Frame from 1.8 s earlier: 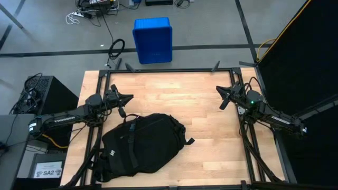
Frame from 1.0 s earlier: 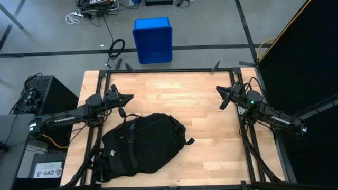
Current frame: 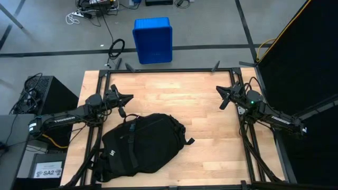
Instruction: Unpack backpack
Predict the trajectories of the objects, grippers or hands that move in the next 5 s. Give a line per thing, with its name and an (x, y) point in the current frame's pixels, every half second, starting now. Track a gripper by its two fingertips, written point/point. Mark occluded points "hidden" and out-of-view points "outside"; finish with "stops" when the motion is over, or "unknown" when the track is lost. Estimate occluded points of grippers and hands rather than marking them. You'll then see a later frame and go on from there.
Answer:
robot's left gripper: (134, 96)/(134, 96) (134, 96)/(134, 96) (134, 96)/(134, 96) (132, 93)/(132, 93) (128, 90)/(128, 90) (136, 94)/(136, 94) (133, 119)/(133, 119) (128, 148)/(128, 148) (136, 165)/(136, 167) (123, 169)/(125, 177) (114, 158)/(115, 165)

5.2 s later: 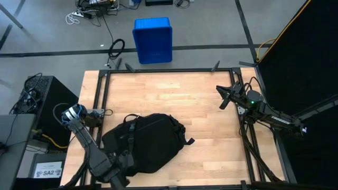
black backpack: (140, 145) (140, 145) (140, 143) (153, 143) (166, 144) (175, 143) (174, 139) (173, 136) (172, 132) (170, 127) (168, 122)
robot's left gripper: (118, 161)/(120, 168) (131, 162)/(134, 174) (129, 159)/(130, 171) (131, 155)/(131, 157) (146, 149)/(146, 149) (160, 142)/(160, 142) (161, 134)/(161, 134) (165, 106)/(165, 106) (165, 97)/(165, 97) (164, 92)/(164, 92) (161, 83)/(161, 83)
robot's right gripper: (216, 86)/(216, 86) (216, 86)/(216, 86) (216, 86)/(216, 86) (216, 86)/(217, 86) (216, 86)/(216, 86) (217, 86)/(217, 86) (217, 86)/(217, 86) (217, 85)/(217, 85) (217, 91)/(217, 91) (210, 107)/(210, 107) (182, 127)/(182, 126)

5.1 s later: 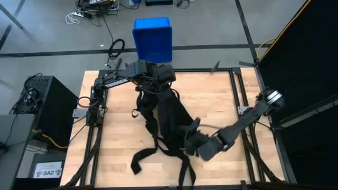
black backpack: (168, 120) (168, 120) (168, 119) (168, 118) (167, 128) (167, 139) (167, 127) (165, 118) (161, 111) (159, 107) (158, 108)
robot's left gripper: (161, 82)/(161, 82) (161, 83)/(161, 83) (162, 84)/(162, 84) (163, 90)/(163, 90) (165, 112)/(165, 112) (152, 104)/(152, 104) (148, 104)/(148, 104) (141, 110)/(141, 110) (143, 107)/(143, 108) (146, 100)/(146, 105) (140, 116)/(140, 122)
robot's right gripper: (177, 129)/(178, 127) (173, 138)/(177, 129) (173, 128)/(180, 115) (177, 119)/(177, 119) (180, 142)/(180, 142) (190, 141)/(190, 141) (184, 117)/(184, 117) (183, 103)/(183, 103) (180, 100)/(180, 100) stops

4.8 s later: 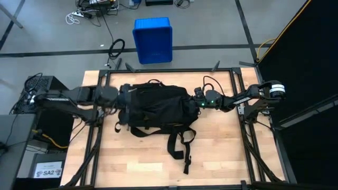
black backpack: (158, 108) (158, 108) (158, 108) (157, 108) (157, 115) (156, 129) (151, 114) (160, 114) stops
robot's left gripper: (142, 106)/(142, 112) (143, 129)/(142, 135) (137, 123)/(135, 131) (136, 115)/(136, 119) (144, 129)/(144, 129) (144, 113)/(144, 113) (127, 92)/(127, 92) (123, 101)/(123, 101) (124, 104)/(124, 105) (140, 103)/(141, 105) (142, 122)/(143, 125)
robot's right gripper: (179, 101)/(179, 101) (179, 101)/(179, 101) (179, 102)/(179, 102) (178, 103)/(178, 103) (178, 104)/(178, 104) (172, 107)/(172, 107) (174, 102)/(174, 102) (187, 101)/(187, 101) (194, 108)/(194, 108) (191, 100)/(191, 99) (187, 91)/(187, 89)

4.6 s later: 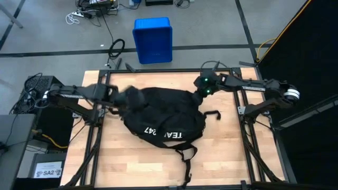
robot's left gripper: (148, 111)/(148, 114) (140, 123)/(141, 126) (139, 120)/(140, 123) (128, 119)/(129, 121) (127, 112)/(127, 113) (125, 108)/(125, 108) (127, 109)/(127, 109) (137, 121)/(137, 121) (143, 120)/(143, 120) (147, 106)/(147, 106) (129, 100)/(129, 100)
robot's right gripper: (189, 96)/(190, 95) (185, 97)/(186, 95) (175, 122)/(175, 119) (170, 111)/(170, 109) (172, 100)/(172, 99) (173, 92)/(174, 92) stops

